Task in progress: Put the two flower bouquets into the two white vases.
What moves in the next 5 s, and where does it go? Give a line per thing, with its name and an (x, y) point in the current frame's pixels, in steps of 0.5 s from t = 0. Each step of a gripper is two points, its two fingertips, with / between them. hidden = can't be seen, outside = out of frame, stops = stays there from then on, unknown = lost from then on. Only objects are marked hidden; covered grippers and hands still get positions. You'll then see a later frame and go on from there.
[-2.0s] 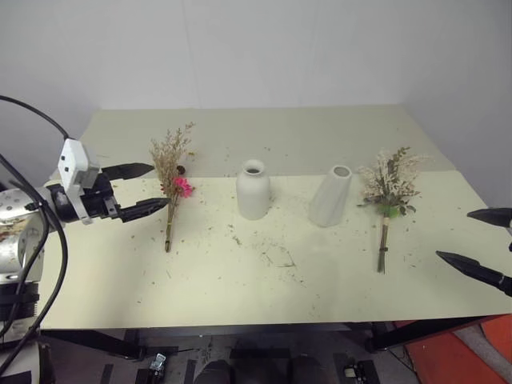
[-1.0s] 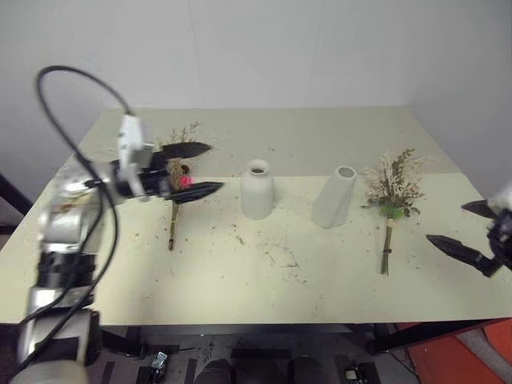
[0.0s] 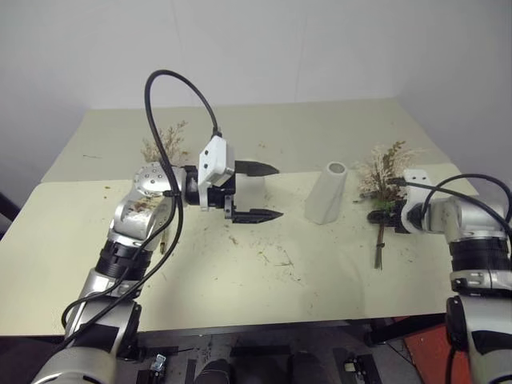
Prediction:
pale rose and eucalyptus bouquet: (386, 194) (374, 192) (427, 78) (437, 22) (404, 47) (389, 61) (384, 69) (366, 68) (376, 67) (380, 52) (371, 59)
left gripper: (280, 172)/(283, 214) (256, 178)/(262, 218) (250, 175)/(256, 215) (244, 174)/(251, 212) (239, 172)/(248, 209) (238, 172)/(247, 209) stops
right gripper: (367, 218)/(390, 204) (374, 214)/(381, 209) (412, 106)/(420, 102) (415, 35)/(422, 33) (379, 72)/(386, 70) (364, 91)/(371, 89) (358, 98)/(366, 97) (341, 98)/(348, 97) (352, 98)/(359, 96) (358, 81)/(365, 79) (349, 85)/(357, 84)

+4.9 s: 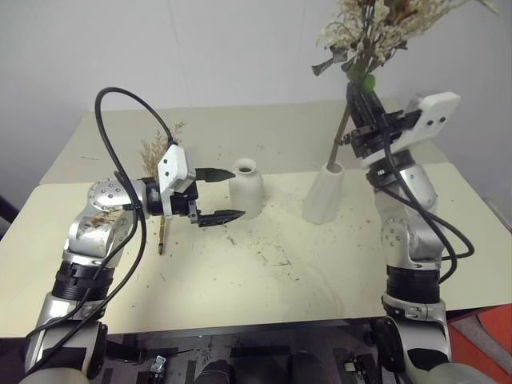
pale rose and eucalyptus bouquet: (371, 58) (370, 66) (366, 75) (362, 84) (358, 93) (336, 113) (332, 118) (337, 118) (342, 119) (346, 119) (347, 119)
dried bouquet with bright pink flower: (163, 182) (163, 182) (163, 182) (163, 182) (163, 182) (163, 182) (165, 182) (169, 181) (173, 180) (175, 178) (174, 173)
left gripper: (236, 175)/(246, 212) (236, 178)/(246, 214) (236, 178)/(245, 214) (235, 178)/(244, 214) (235, 178)/(244, 214) (234, 174)/(243, 210) (209, 179)/(229, 205) (188, 188)/(214, 203) (171, 197)/(199, 202) (163, 206)/(187, 205) (169, 204)/(180, 204)
right gripper: (350, 83)/(357, 82) (349, 93)/(356, 91) (345, 108)/(352, 106) (341, 122)/(348, 121) (336, 135)/(343, 134) (319, 156)/(349, 146) (331, 208)/(360, 183) (324, 222)/(350, 192) (312, 225)/(334, 193) (306, 227)/(327, 193) (306, 228)/(327, 194)

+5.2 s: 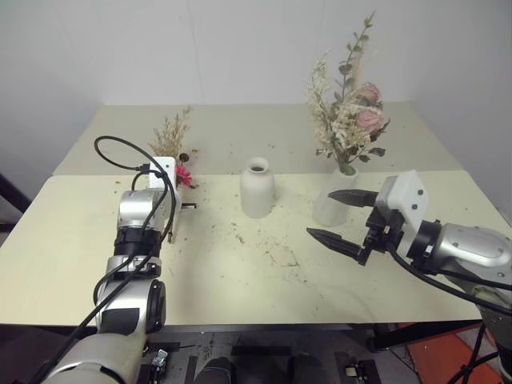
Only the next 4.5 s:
dried bouquet with bright pink flower: (174, 170) (164, 46) (190, 23) (220, 32) (241, 52) (245, 71) (250, 83) (251, 95) (236, 112) (228, 126)
left gripper: (171, 203)/(177, 203) (180, 75)/(186, 74) (209, 41)/(214, 39) (237, 55)/(242, 53) (253, 78)/(259, 77) (255, 98)/(261, 97) (259, 110)/(265, 108) (258, 119)/(267, 122) (239, 126)/(258, 143) (226, 136)/(246, 161)
right gripper: (306, 229)/(327, 194) (306, 224)/(329, 192) (308, 223)/(339, 196) (314, 228)/(348, 206) (319, 231)/(354, 211) (323, 230)/(360, 210) (330, 224)/(370, 206) stops

